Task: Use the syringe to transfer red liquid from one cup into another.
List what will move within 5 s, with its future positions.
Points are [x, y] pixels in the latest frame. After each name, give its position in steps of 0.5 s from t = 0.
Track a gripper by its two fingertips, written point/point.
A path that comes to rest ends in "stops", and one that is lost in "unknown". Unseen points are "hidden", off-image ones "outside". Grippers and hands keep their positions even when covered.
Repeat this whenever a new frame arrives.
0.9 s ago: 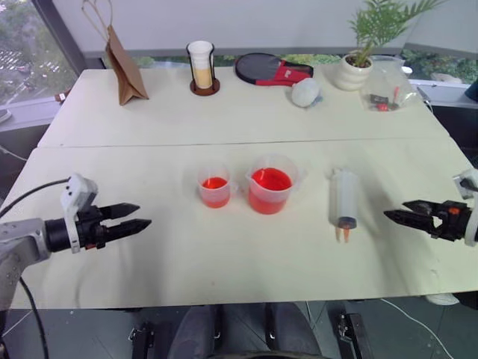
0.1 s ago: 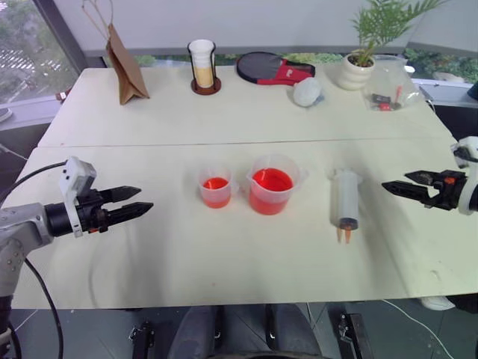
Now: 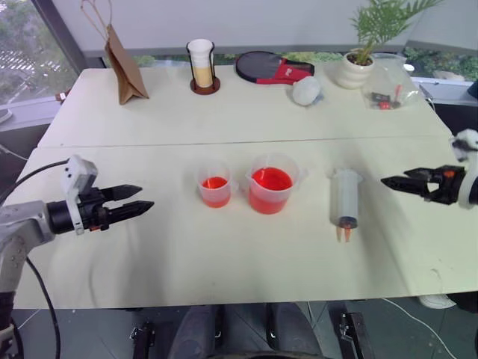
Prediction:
clear plastic syringe with orange tip: [348, 200] [348, 200] [348, 200] [334, 165] [285, 112] [275, 128] [272, 134] [278, 128] [280, 126] [286, 108] [249, 85]
left gripper: [155, 203]/[143, 188] [198, 174]/[193, 148] [224, 182]/[220, 154] [213, 176]/[207, 150] [208, 134]/[203, 107] [254, 102]/[248, 73] [280, 89]/[277, 73] [289, 84]/[287, 77] [288, 81]/[288, 70] [239, 97]/[239, 80] [194, 98]/[189, 80]
right gripper: [380, 180]/[403, 173] [359, 174]/[369, 168] [331, 191]/[340, 187] [320, 161]/[330, 153] [271, 118]/[291, 103] [262, 134]/[279, 119] [259, 139]/[276, 125] [264, 136]/[281, 123] [265, 139]/[282, 126] [269, 124]/[289, 110] [233, 98]/[254, 83]

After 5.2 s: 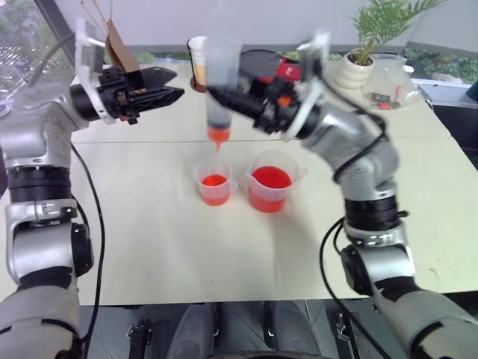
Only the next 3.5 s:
clear plastic syringe with orange tip: [221, 77] [204, 113] [204, 118] [204, 122] [205, 132] [234, 95] [325, 61] [361, 195]
left gripper: [184, 91]/[177, 74] [177, 68]/[170, 45] [201, 69]/[202, 45] [203, 71]/[202, 63] [202, 90]/[200, 82] [198, 110]/[191, 86] [196, 157]/[190, 131] [241, 208]/[243, 177]
right gripper: [206, 88]/[228, 73] [192, 130]/[209, 114] [193, 134]/[209, 119] [193, 137]/[209, 121] [193, 139]/[208, 123] [223, 95]/[240, 83] [321, 35]/[336, 35] [348, 184]/[358, 184]

